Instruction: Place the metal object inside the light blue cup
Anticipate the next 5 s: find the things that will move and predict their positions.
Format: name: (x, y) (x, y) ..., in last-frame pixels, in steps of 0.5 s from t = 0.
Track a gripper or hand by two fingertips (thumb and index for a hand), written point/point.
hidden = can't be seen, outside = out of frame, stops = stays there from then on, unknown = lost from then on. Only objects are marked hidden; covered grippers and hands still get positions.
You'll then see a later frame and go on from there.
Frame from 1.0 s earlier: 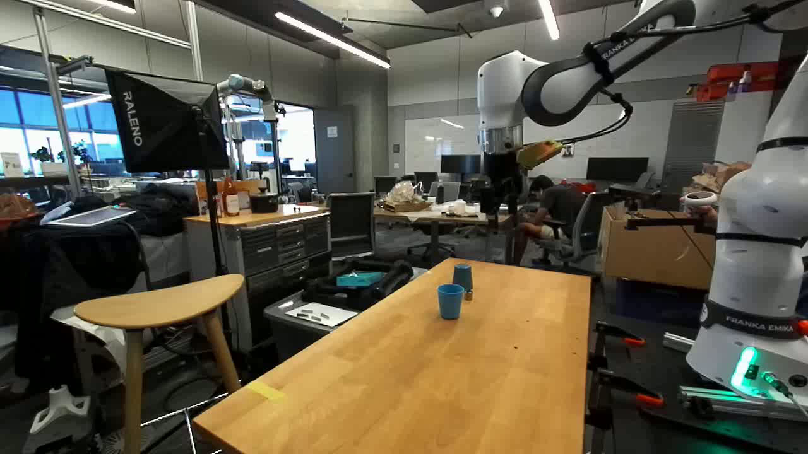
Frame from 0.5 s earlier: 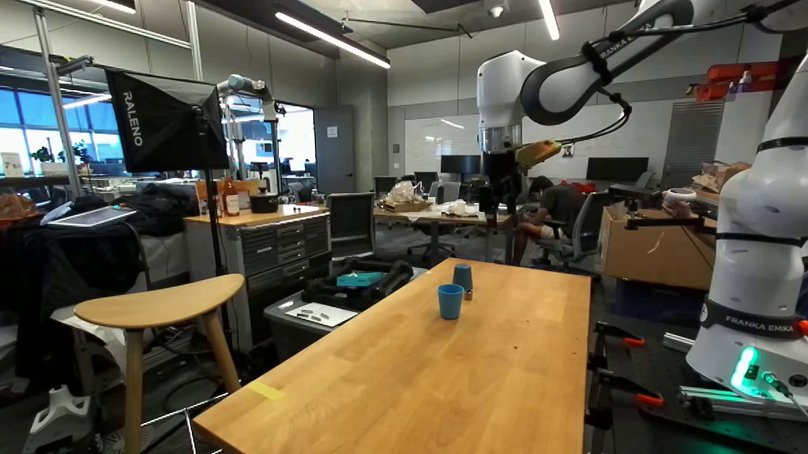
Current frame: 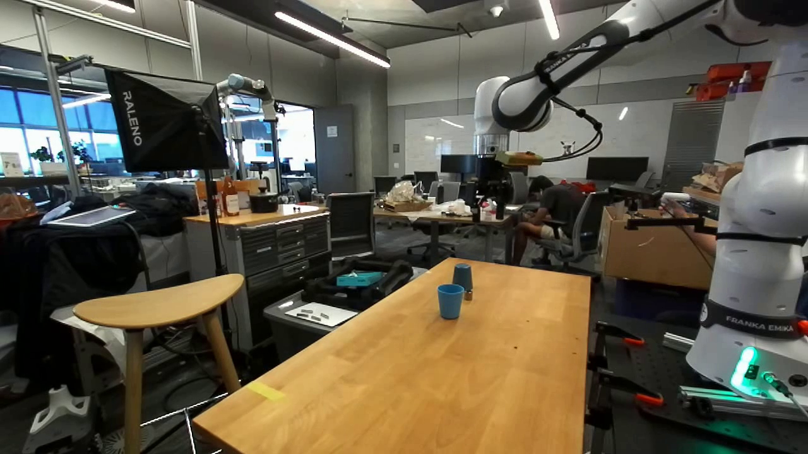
human hand: (670, 198)/(662, 203) (643, 229)/(633, 234) (640, 231)/(630, 236) (635, 240)/(625, 246) (634, 248)/(625, 253) (632, 252)/(622, 257) (629, 251)/(619, 256) (632, 243)/(622, 249) (643, 233)/(634, 239) (645, 229)/(636, 234) (637, 230)/(627, 235)
gripper: (499, 219)/(478, 223) (489, 233)/(467, 237) (483, 262)/(459, 267) (485, 271)/(460, 275) (485, 282)/(460, 285) (488, 287)/(462, 289) (480, 295)/(463, 296) (464, 300)/(461, 300) (459, 286)/(451, 286) (478, 265)/(455, 266) (486, 269)/(460, 271)

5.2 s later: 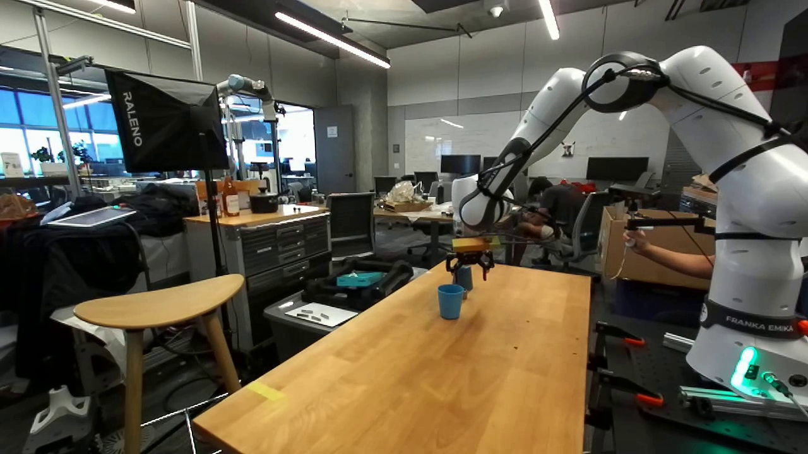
small metal object: (463, 294) (463, 294) (461, 290) (457, 281) (452, 270) (451, 266) (452, 272) (450, 280) (445, 282) (441, 279) hidden
human hand: (634, 231)/(624, 236) (631, 232)/(621, 238) (635, 226)/(626, 233) (651, 209)/(641, 216) (661, 198)/(651, 204) (652, 203)/(643, 210) (641, 212)/(632, 218) (633, 222)/(623, 228) (634, 217)/(624, 224) (644, 203)/(634, 209) (653, 183)/(643, 190)
gripper: (484, 279)/(458, 282) (478, 290)/(452, 292) (470, 297)/(453, 297) (463, 297)/(454, 297) (455, 280)/(446, 280) (455, 275)/(445, 275) (456, 284)/(447, 285) (457, 296)/(447, 296) (450, 295)/(438, 296) (441, 291)/(435, 291) (436, 281)/(434, 281)

